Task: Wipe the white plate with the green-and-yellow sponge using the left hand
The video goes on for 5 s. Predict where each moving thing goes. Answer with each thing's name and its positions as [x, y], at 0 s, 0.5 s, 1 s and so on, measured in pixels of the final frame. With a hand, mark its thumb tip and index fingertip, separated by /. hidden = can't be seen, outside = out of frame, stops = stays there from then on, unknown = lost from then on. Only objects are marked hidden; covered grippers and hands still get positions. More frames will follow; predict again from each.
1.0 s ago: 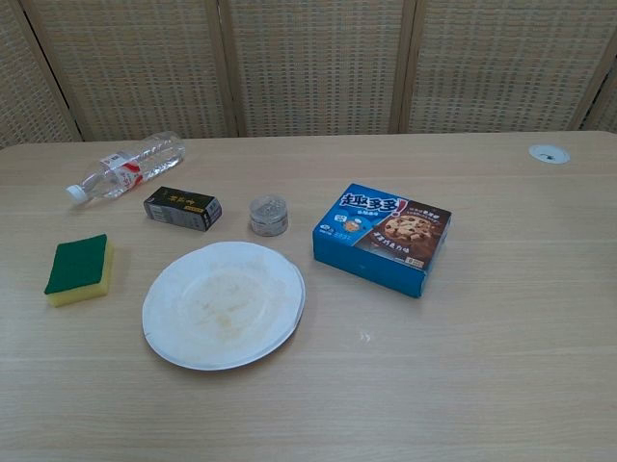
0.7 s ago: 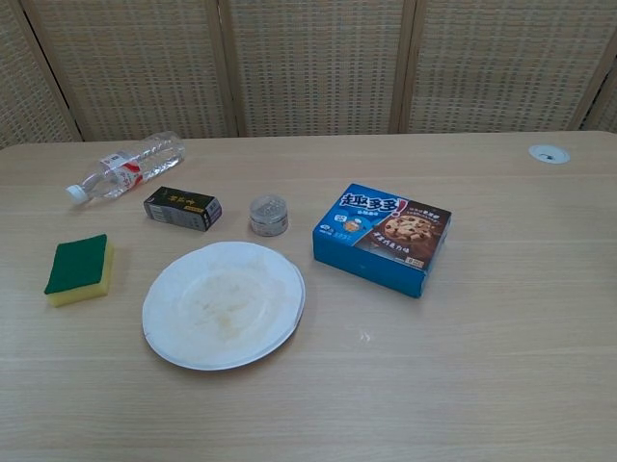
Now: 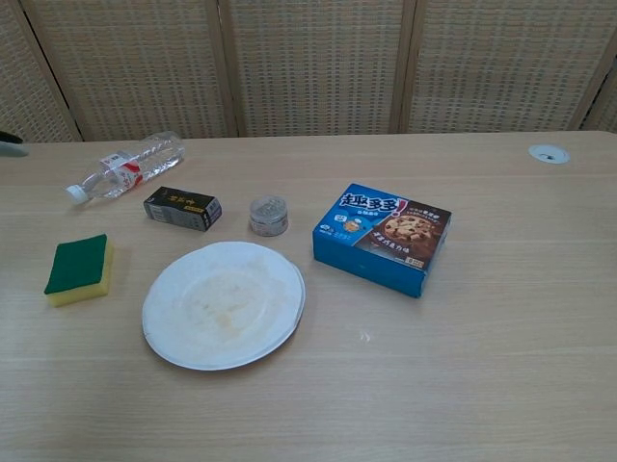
green-and-yellow sponge: [79, 270] [79, 270] [80, 267] [104, 261] [174, 269] [213, 299] [217, 296] [226, 277] [232, 285] [230, 280] [222, 300]
left robot hand: [0, 217]/[27, 153] [32, 275]/[108, 223] [48, 287]/[115, 248] [74, 279]/[134, 245] [143, 285]/[204, 255] [184, 311]/[244, 287] [189, 307]/[249, 283] [197, 287]/[256, 265] [201, 292]/[260, 271] [199, 288]/[258, 267] [191, 305]/[251, 288]

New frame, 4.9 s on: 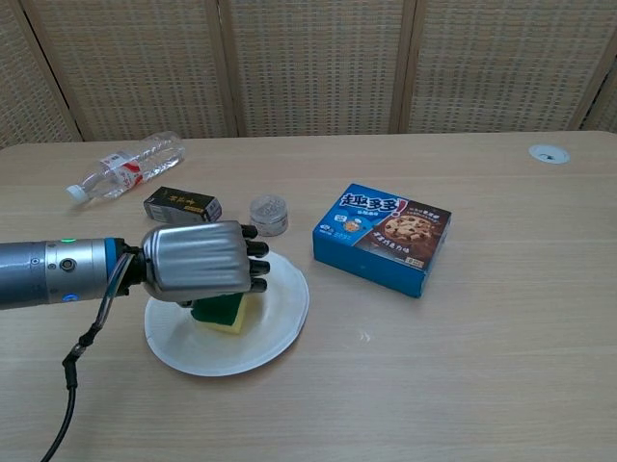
green-and-yellow sponge: [221, 300] [233, 300] [240, 313] [241, 320] [232, 290] [226, 297] [233, 289] [242, 311] [234, 303] [223, 321] [206, 284]
left robot hand: [189, 305]/[250, 288] [201, 305]/[262, 288] [208, 315]/[269, 302] [209, 322]/[270, 310] [202, 296]/[262, 278] [196, 303]/[254, 288] [204, 295]/[261, 278] [212, 315]/[271, 302] [204, 308]/[263, 294] [193, 326]/[252, 312] [179, 292]/[233, 273]

